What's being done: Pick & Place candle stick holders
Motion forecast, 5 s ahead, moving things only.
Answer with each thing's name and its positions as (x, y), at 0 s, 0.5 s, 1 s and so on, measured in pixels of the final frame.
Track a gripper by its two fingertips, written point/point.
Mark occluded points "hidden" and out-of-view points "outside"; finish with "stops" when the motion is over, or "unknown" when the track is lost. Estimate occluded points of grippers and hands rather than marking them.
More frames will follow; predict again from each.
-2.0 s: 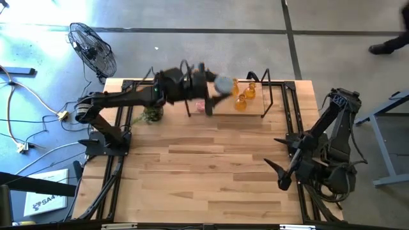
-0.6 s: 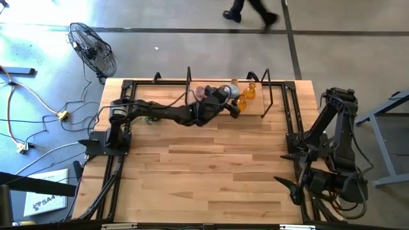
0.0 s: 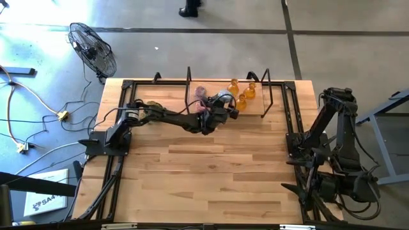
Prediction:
blue candle holder: (224, 97) (220, 100) (217, 99) (217, 98) (217, 97) (217, 96) (217, 97) (218, 108) (223, 112) (223, 108) (222, 107)
robot's left gripper: (221, 92)/(232, 96) (217, 96)/(228, 99) (213, 95)/(224, 96) (214, 94)/(225, 96) (214, 92)/(225, 95) (214, 90)/(225, 92) (214, 93)/(225, 95) (215, 105)/(226, 107) (219, 108)/(230, 110) (218, 108)/(229, 108) (218, 104)/(229, 105)
robot's right gripper: (283, 185)/(287, 164) (283, 185)/(287, 164) (279, 181)/(284, 161) (275, 177)/(281, 157) (275, 177)/(281, 157) (275, 176)/(281, 157) (273, 175)/(280, 156) (275, 176)/(281, 157) (277, 179)/(283, 160) (277, 179)/(283, 160) (270, 173)/(277, 155)

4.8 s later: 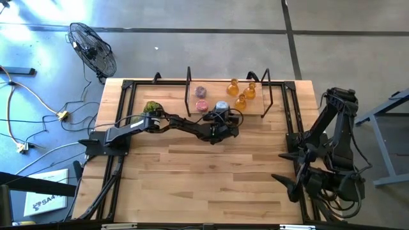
robot's left gripper: (218, 104)/(228, 105) (218, 104)/(229, 106) (218, 104)/(230, 107) (215, 102)/(229, 104) (214, 98)/(228, 100) (219, 96)/(234, 99) (220, 91)/(236, 98) (217, 97)/(227, 110) (154, 61)/(173, 77) (155, 100)/(157, 108) (146, 110)/(146, 111)
robot's right gripper: (273, 175)/(279, 157) (268, 171)/(275, 153) (268, 171)/(275, 153) (268, 171)/(275, 153) (268, 171)/(275, 153) (268, 171)/(275, 153) (266, 167)/(274, 149) (259, 163)/(267, 144) (251, 160)/(259, 145) (238, 157)/(242, 151) (230, 149)/(231, 149)

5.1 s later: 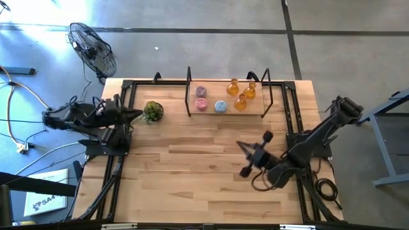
robot's left gripper: (144, 111)/(144, 112) (148, 116)/(148, 116) (154, 120)/(154, 120) (156, 120)/(156, 120) (158, 123)/(158, 123) (158, 123)/(158, 123) (159, 125)/(159, 125) (159, 127)/(159, 127) (157, 151)/(157, 151) (150, 162)/(150, 162) (160, 149)/(160, 149)
robot's right gripper: (235, 143)/(235, 143) (256, 131)/(256, 130) (261, 132)/(261, 132) (255, 131)/(255, 131) (254, 135)/(254, 135) (256, 134)/(256, 134) stops

